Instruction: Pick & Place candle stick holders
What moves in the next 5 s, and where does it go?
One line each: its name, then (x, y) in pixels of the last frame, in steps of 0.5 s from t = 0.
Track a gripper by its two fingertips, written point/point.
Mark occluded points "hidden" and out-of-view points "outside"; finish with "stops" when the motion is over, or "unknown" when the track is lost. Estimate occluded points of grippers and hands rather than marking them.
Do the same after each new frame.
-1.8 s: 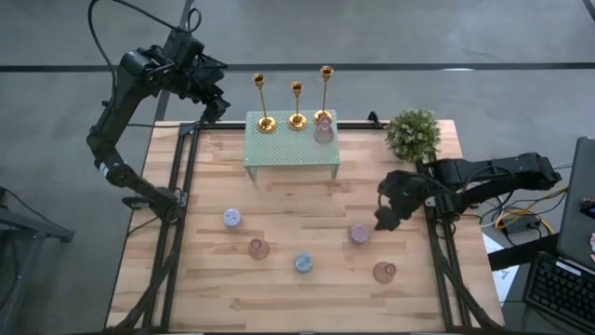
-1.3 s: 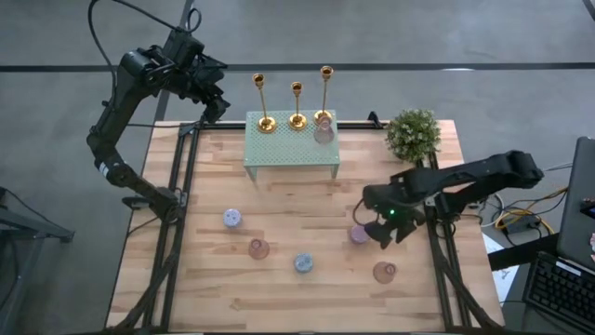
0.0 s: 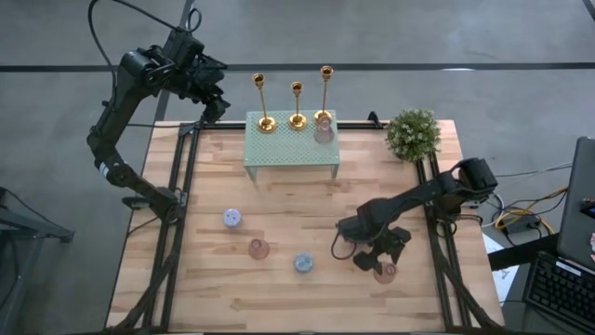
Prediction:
robot's right gripper: (380, 276)/(393, 266) (383, 278)/(394, 269) (380, 278)/(392, 268) (388, 270)/(400, 258) (399, 288)/(409, 275) (390, 287)/(399, 272) (381, 282)/(390, 268) (375, 278)/(383, 266) (376, 277)/(382, 268) (376, 276)/(381, 268) (367, 270)/(372, 263)

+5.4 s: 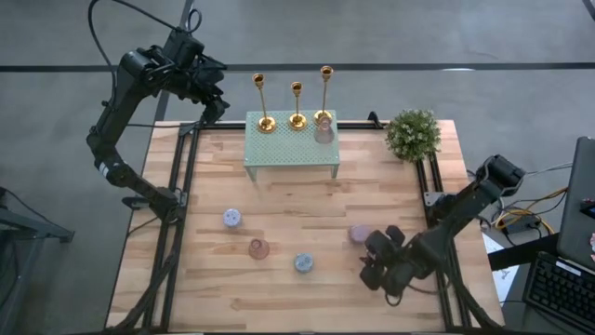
pink glass candle holder: (374, 260) (354, 231) (325, 193) (301, 160) (297, 147) (298, 142) stops
robot's right gripper: (360, 259)/(365, 252) (343, 233)/(347, 226) (314, 193)/(319, 187) (287, 158)/(294, 153) (285, 145)/(292, 141) (289, 136)/(296, 132) (292, 132)/(300, 128) (290, 133)/(298, 129) (289, 129)/(299, 123) (295, 121)/(304, 116) (304, 140)/(308, 137)

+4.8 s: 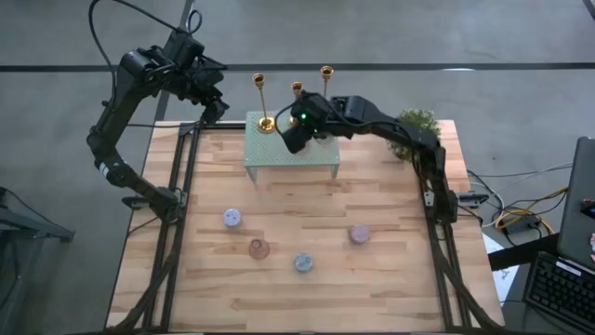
robot's right gripper: (299, 128)/(305, 124) (307, 149)/(307, 149) (302, 155)/(302, 155) (303, 156)/(303, 156) (304, 164)/(304, 164) (293, 165)/(293, 165) (296, 153)/(296, 153) (296, 150)/(296, 150) (299, 144)/(299, 144) stops

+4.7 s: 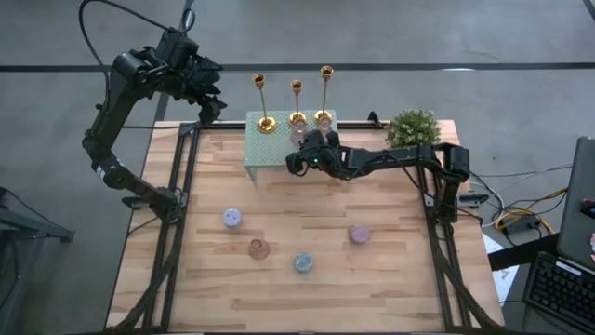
robot's left gripper: (220, 92)/(226, 104) (220, 92)/(226, 104) (220, 92)/(226, 104) (215, 99)/(221, 111) (207, 121)/(213, 131) (219, 171)/(218, 180) (227, 209)/(225, 217) (236, 219)/(235, 229) (243, 229)/(241, 238) (246, 231)/(242, 246) (253, 231)/(247, 248)
robot's right gripper: (300, 142)/(300, 142) (299, 142)/(299, 142) (301, 143)/(302, 143) (331, 161)/(331, 161) (352, 182)/(352, 182) (354, 185)/(354, 185) (358, 186)/(358, 186) stops

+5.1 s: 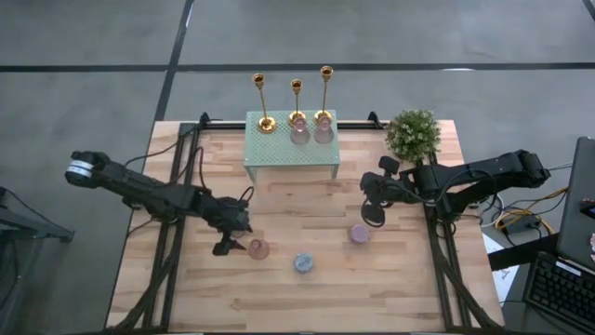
pink glass candle holder: (258, 248) (258, 248) (258, 248) (259, 248) (260, 247) (265, 239) (271, 231) (274, 194) (268, 169) (262, 144) (262, 139)
robot's left gripper: (252, 232)/(246, 249) (258, 234)/(252, 251) (266, 238)/(260, 255) (265, 240)/(260, 253) (266, 242)/(262, 252) (266, 242)/(262, 251) (277, 226)/(277, 236) (280, 184)/(284, 193) (274, 146)/(281, 153) (262, 126)/(270, 131) (263, 126)/(271, 129)

